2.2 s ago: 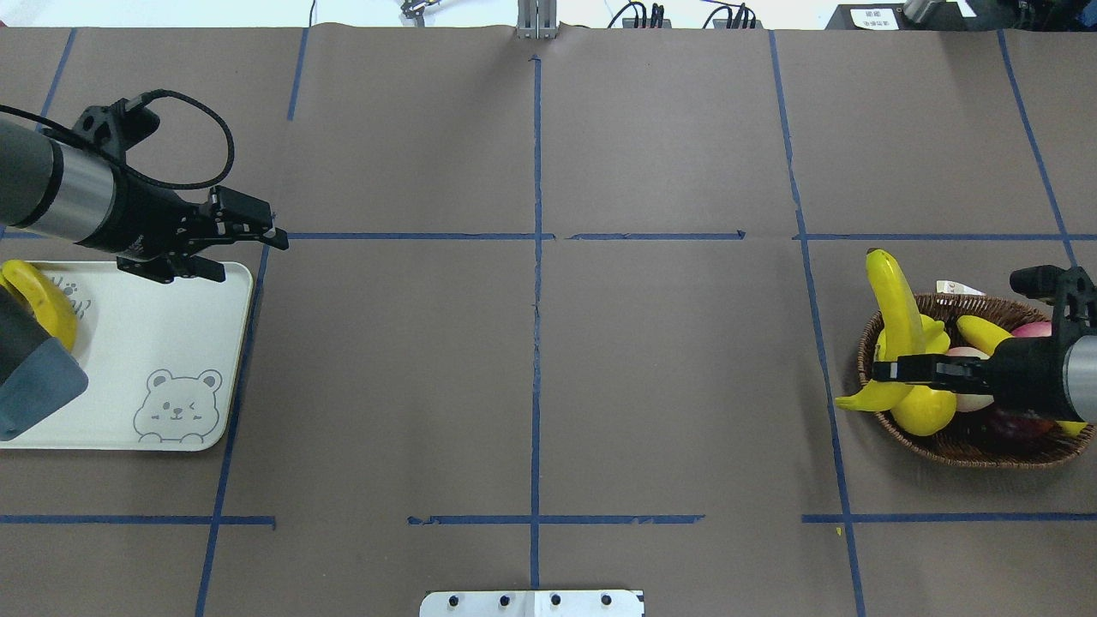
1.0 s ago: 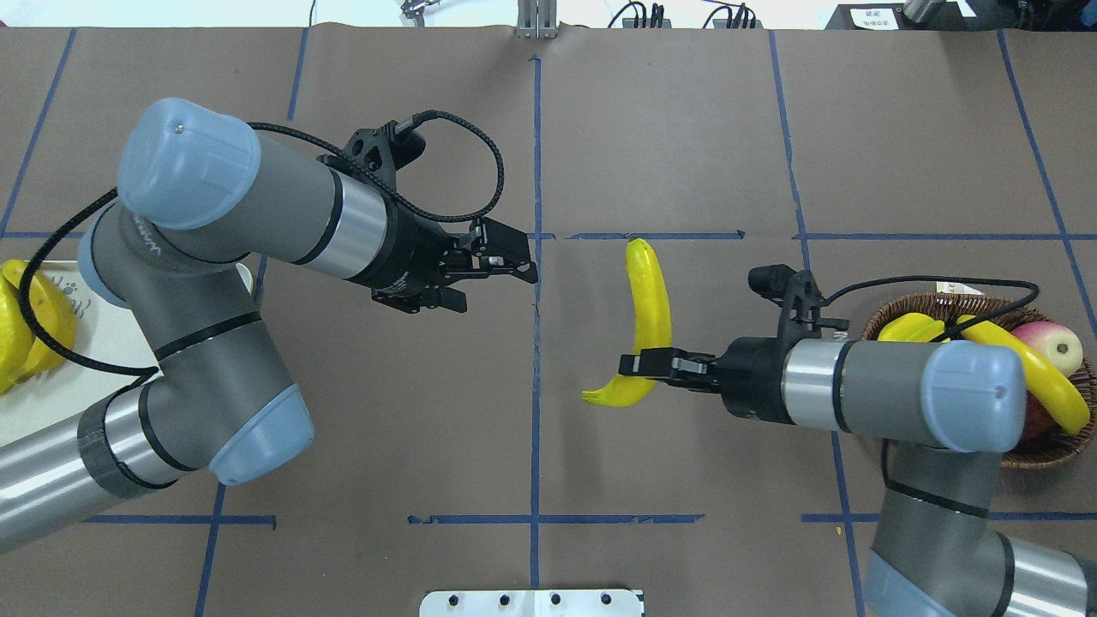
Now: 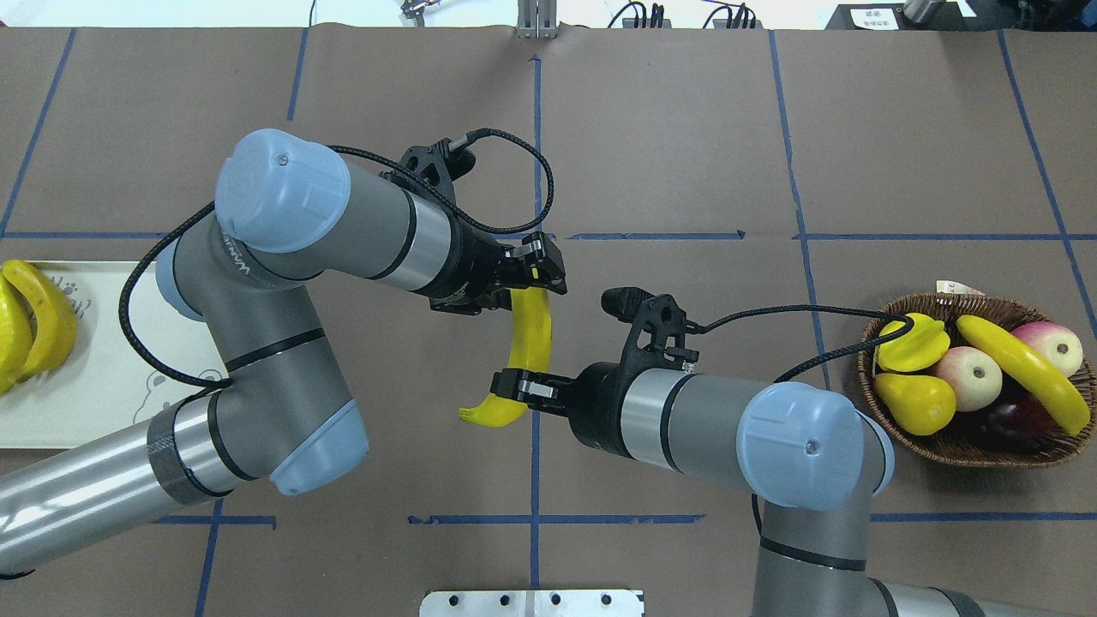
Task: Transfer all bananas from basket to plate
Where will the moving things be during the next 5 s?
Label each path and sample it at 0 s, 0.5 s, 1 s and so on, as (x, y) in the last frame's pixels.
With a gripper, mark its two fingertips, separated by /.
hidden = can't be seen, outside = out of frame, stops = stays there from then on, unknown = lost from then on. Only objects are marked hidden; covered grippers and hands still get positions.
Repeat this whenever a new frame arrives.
slender yellow banana: (524, 351) (515, 353) (472, 338) (402, 306) (247, 306) (115, 310) (87, 319) (88, 320) (98, 320) stops
robot's left gripper: (515, 305)/(564, 285) (527, 308)/(549, 300) (483, 292)/(504, 282) (366, 249)/(386, 238) (206, 253)/(227, 239) (89, 271)/(110, 256) (62, 283)/(81, 268) (50, 282)/(78, 261) (31, 265)/(90, 223) (98, 270)/(159, 229) (167, 289)/(229, 253)
robot's right gripper: (497, 384)/(523, 390) (493, 376)/(530, 386) (503, 377)/(572, 394) (562, 380)/(638, 399) (624, 346)/(701, 367) (673, 337)/(754, 354) (709, 327)/(792, 334) (720, 327)/(803, 333) (783, 332)/(868, 330) (893, 367)/(976, 347) (973, 369)/(1045, 330)

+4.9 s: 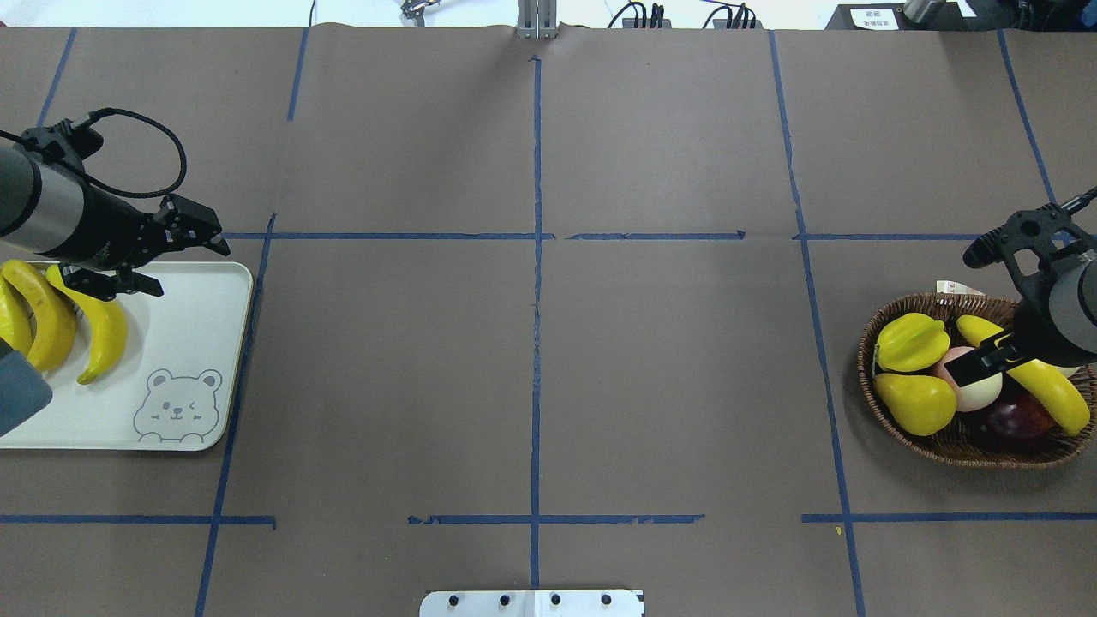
thick yellow banana: (1030, 368) (1029, 367) (1027, 365) (1025, 363) (1015, 352) (986, 335) (922, 305) (812, 297) (694, 320) (593, 350) (529, 368)
robot's left gripper: (161, 287)/(223, 250) (174, 290)/(236, 255) (175, 291)/(237, 255) (175, 291)/(237, 255) (175, 290)/(238, 254) (184, 289)/(246, 254) (237, 273)/(298, 240) (310, 269)/(373, 238) (377, 283)/(440, 245) (432, 300)/(496, 259) (469, 321)/(532, 280)
robot's right gripper: (959, 369)/(1033, 333) (1000, 376)/(1061, 331) (1017, 398)/(1070, 356) (1038, 400)/(1077, 369) (1039, 393)/(1062, 375) (1016, 386)/(1038, 368) (924, 343)/(947, 330) (806, 339)/(828, 332) (672, 370)/(695, 366) (555, 408)/(580, 405) (500, 421)/(526, 418)

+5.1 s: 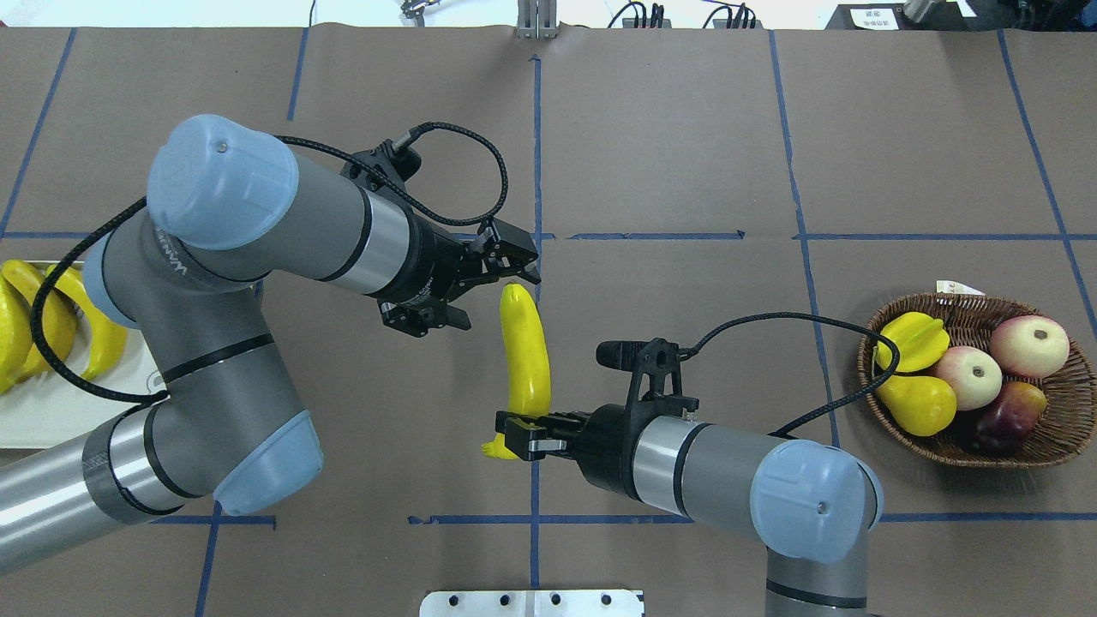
thick yellow banana: (523, 370) (521, 373) (521, 377) (520, 380) (492, 366) (422, 336) (342, 316) (259, 312) (165, 306) (142, 314) (135, 319)
robot's left gripper: (472, 324)/(535, 283) (491, 347)/(553, 308) (511, 345)/(545, 325) (514, 343)/(540, 327) (497, 338)/(522, 322) (412, 297)/(436, 281) (324, 280)/(349, 266) (200, 269)/(226, 253) (126, 270)/(149, 251) (110, 279)/(132, 260) (40, 291)/(99, 251)
robot's right gripper: (499, 422)/(525, 419) (496, 422)/(522, 419) (495, 421)/(521, 419) (484, 417)/(526, 416) (496, 416)/(557, 415) (537, 407)/(599, 408) (591, 384)/(660, 389) (680, 346)/(752, 345) (753, 340)/(825, 331) (763, 342)/(835, 333) (780, 332)/(852, 323)

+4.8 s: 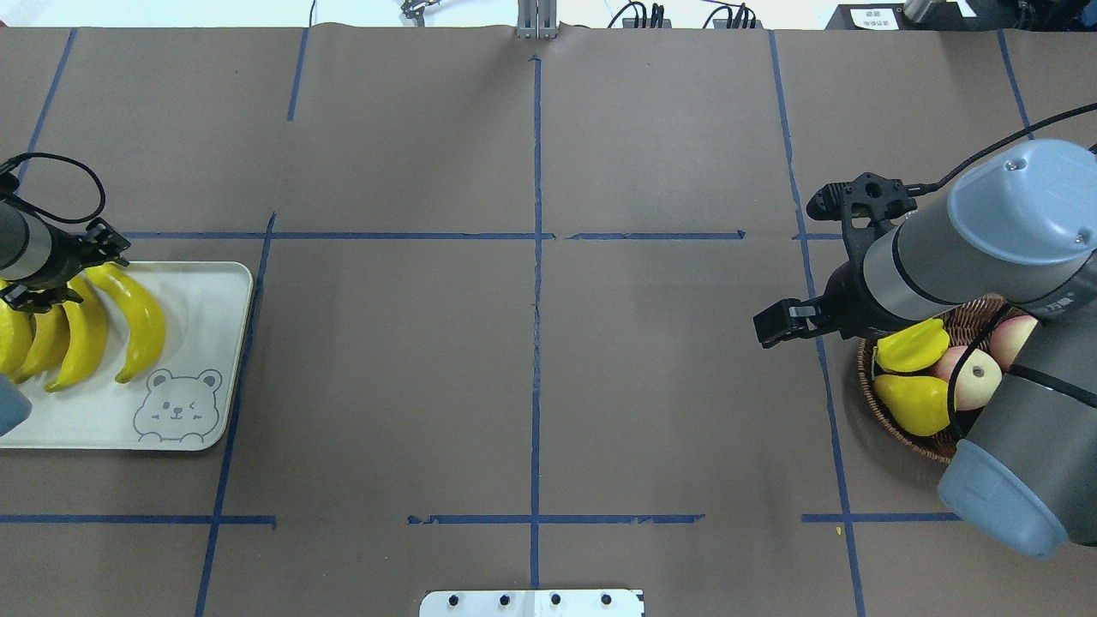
robot's left gripper: (79, 293)/(120, 262) outside/(63, 242) outside outside outside outside outside outside outside outside outside
robot's right gripper: (766, 340)/(839, 331) (823, 317)/(895, 304) (969, 297)/(1038, 271) outside outside outside outside outside outside outside outside

